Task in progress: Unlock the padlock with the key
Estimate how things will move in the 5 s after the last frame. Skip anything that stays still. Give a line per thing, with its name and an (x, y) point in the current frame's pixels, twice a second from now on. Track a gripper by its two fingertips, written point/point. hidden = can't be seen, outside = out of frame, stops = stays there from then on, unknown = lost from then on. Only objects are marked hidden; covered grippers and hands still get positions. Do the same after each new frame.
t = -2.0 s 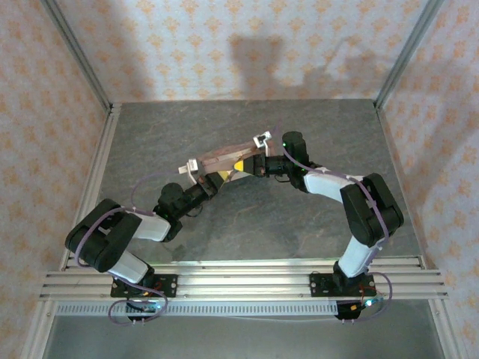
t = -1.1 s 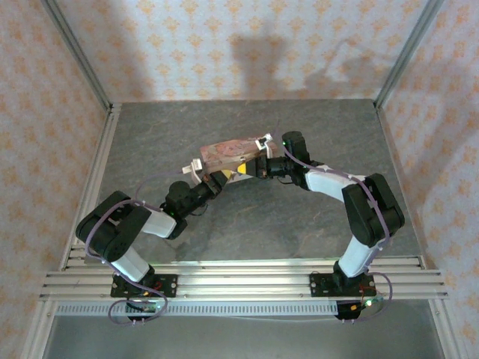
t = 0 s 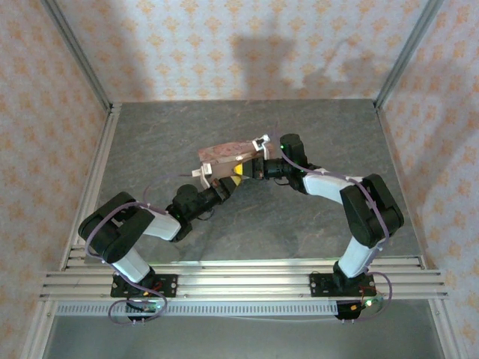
small blue padlock: (239, 175) (241, 183) (241, 185) (243, 187) (245, 188) (244, 188) (244, 188) (246, 188) stops
small metal key: (239, 179) (234, 190) (234, 194) (236, 194) (238, 195) (239, 194) (239, 196) (240, 199) (241, 199) (242, 197) (243, 194)
robot's left gripper: (239, 179)/(239, 179) (232, 190)/(232, 190) (231, 197)/(231, 197) (234, 195)/(234, 195) (236, 195)/(236, 195) (235, 193)/(235, 193) (237, 196)/(237, 196) (238, 201)/(238, 201) (240, 200)/(240, 200) (240, 198)/(240, 198) (241, 195)/(241, 195)
robot's right gripper: (236, 171)/(236, 171) (240, 178)/(241, 178) (241, 182)/(241, 182) (244, 185)/(244, 185) stops

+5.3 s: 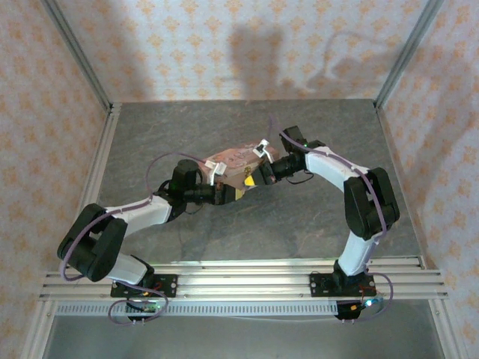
small metal key: (244, 192) (242, 191) (232, 196) (226, 199) (228, 223) (231, 241) (232, 245) stops
robot's left gripper: (242, 194)/(242, 194) (240, 191)/(240, 191) (232, 198)/(232, 198) (226, 197)/(226, 197) (231, 204)/(231, 204) (225, 200)/(225, 200) (210, 202)/(215, 204) (219, 195)/(224, 197) (220, 194)/(226, 196) (219, 194)/(224, 196) (216, 192)/(221, 194)
robot's right gripper: (247, 184)/(247, 184) (242, 185)/(243, 185) (246, 185)/(247, 185) (251, 187)/(262, 187) (245, 188)/(251, 183) (247, 190)/(255, 187) (260, 199)/(270, 199) (249, 185)/(259, 184) (247, 183)/(251, 182) (251, 187)/(252, 187) (254, 182)/(254, 182)

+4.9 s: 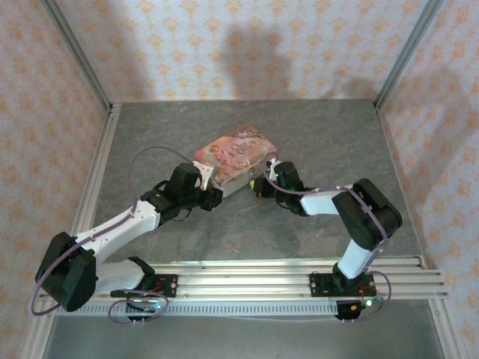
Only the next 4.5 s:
small blue padlock: (254, 182) (254, 180) (256, 177) (248, 182) (251, 180) (256, 179) hidden hidden (252, 217) (252, 217)
robot's left gripper: (216, 192)/(222, 194) (213, 190)/(218, 192) (211, 191)/(216, 192) (209, 194)/(214, 195) (208, 194)/(214, 195) (208, 195)/(214, 196) (201, 192)/(209, 194) (187, 184)/(205, 187) (145, 169)/(175, 169) (147, 176)/(174, 176)
robot's right gripper: (254, 183)/(254, 183) (253, 184)/(253, 184) (255, 181)/(255, 182) (246, 184)/(246, 184) (251, 185)/(251, 185) (252, 175)/(252, 175) (248, 210)/(249, 210) (254, 206)/(271, 206) (321, 173)/(351, 178) (330, 173)/(356, 181)

